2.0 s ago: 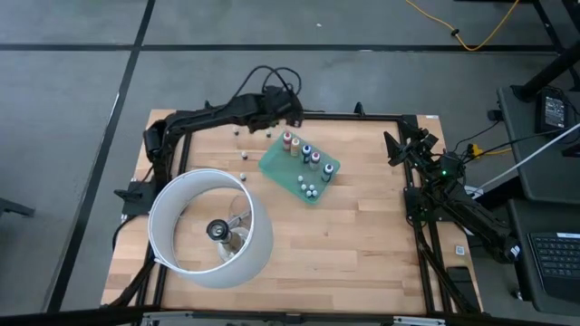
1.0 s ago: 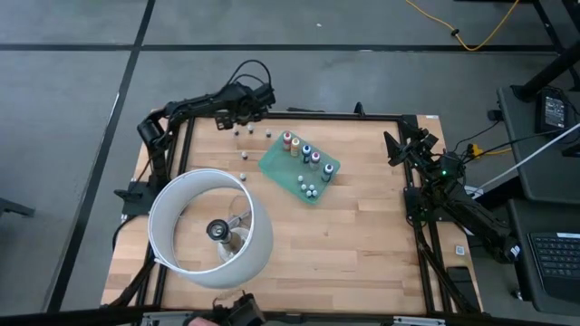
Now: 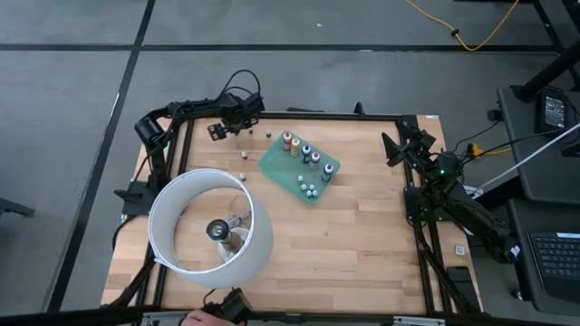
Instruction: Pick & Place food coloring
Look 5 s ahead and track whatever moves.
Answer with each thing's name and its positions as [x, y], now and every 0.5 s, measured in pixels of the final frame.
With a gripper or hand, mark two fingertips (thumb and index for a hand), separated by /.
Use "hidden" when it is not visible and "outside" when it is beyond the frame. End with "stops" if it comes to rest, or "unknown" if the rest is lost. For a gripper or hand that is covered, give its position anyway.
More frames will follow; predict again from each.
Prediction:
robot's left gripper: [225, 133]/[240, 127] [226, 131]/[241, 126] [227, 132]/[237, 127] [231, 132]/[236, 130] [235, 132]/[238, 131] [233, 113]/[235, 112] [263, 86]/[266, 86] [287, 98]/[289, 99] [299, 134]/[300, 136] [305, 163]/[306, 164] [304, 174]/[305, 176]

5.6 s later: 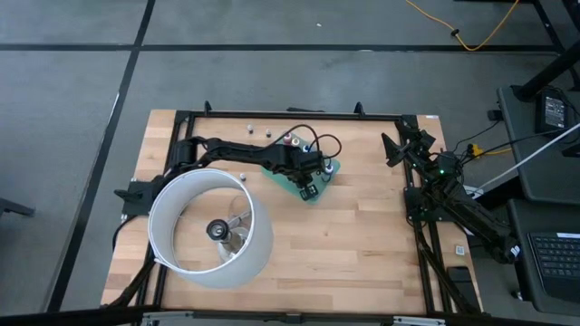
robot's left gripper: [307, 176]/[308, 178] [308, 177]/[309, 179] [307, 174]/[310, 180] [305, 169]/[309, 176] [304, 138]/[313, 145] [280, 115]/[290, 115] [258, 118]/[268, 116] [244, 120]/[254, 120] [245, 122]/[255, 123] [247, 126]/[257, 127] [249, 127]/[255, 127]

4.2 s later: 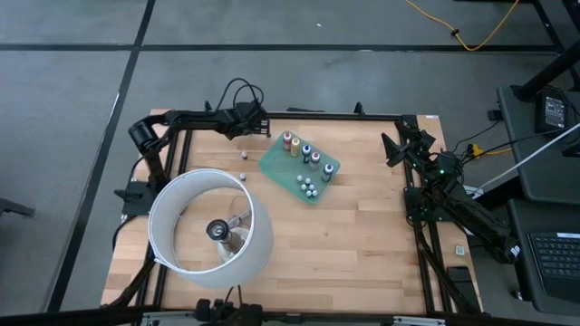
robot's left gripper: [245, 124]/[255, 125] [247, 127]/[257, 127] [251, 127]/[253, 127] [259, 120]/[262, 120] [276, 99]/[280, 100] [299, 118]/[301, 120] [305, 149]/[306, 152] [301, 166]/[303, 169] [297, 167]/[299, 170] [297, 170]/[299, 173] [296, 170]/[300, 175]

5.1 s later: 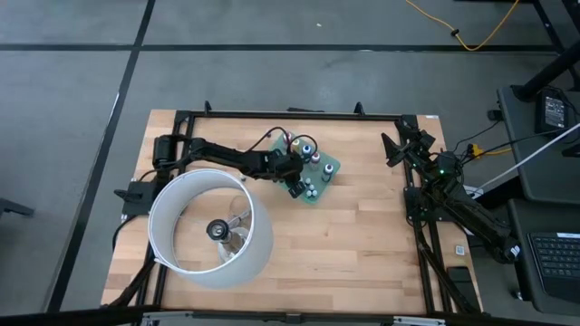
robot's left gripper: [296, 170]/[300, 175] [295, 160]/[299, 166] [293, 130]/[303, 136] [277, 104]/[288, 104] [261, 114]/[273, 115] [263, 120]/[274, 122] [260, 126]/[272, 128] [259, 127]/[271, 127] [261, 131]/[272, 131] [265, 132]/[269, 132] [266, 132]/[269, 132]

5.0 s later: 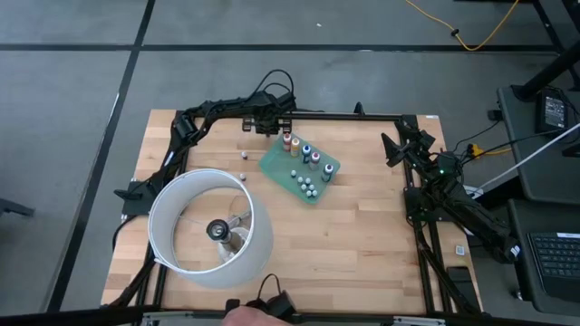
small white-capped bottle: [268, 134] hidden hidden hidden hidden hidden hidden hidden hidden hidden [304, 173]
human hand: [286, 323]/[228, 316] [266, 324]/[229, 320] outside outside outside outside outside outside outside outside outside
robot's left gripper: [266, 132]/[269, 132] [279, 111]/[282, 111] [310, 110]/[312, 112] [308, 151]/[310, 154] [305, 170]/[306, 173] [306, 168]/[307, 171] [304, 169]/[306, 172] [304, 171]/[306, 174] [302, 170]/[304, 175] [301, 163]/[304, 168] [298, 157]/[308, 160]

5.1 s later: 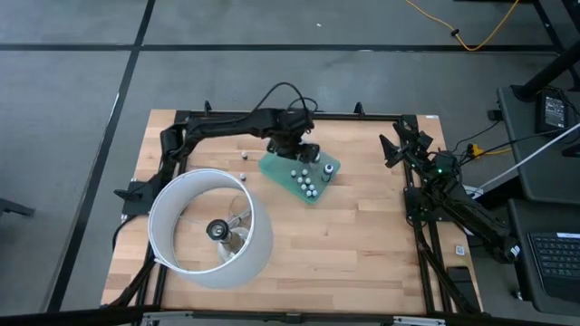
robot's left gripper: [297, 158]/[308, 160] [286, 151]/[297, 151] [255, 143]/[267, 142] [239, 146]/[250, 146] [241, 154]/[252, 154] [239, 155]/[248, 155] [247, 153]/[250, 153] [255, 139]/[259, 140] [271, 122]/[274, 124] [282, 147]/[285, 150] [287, 166]/[290, 169]

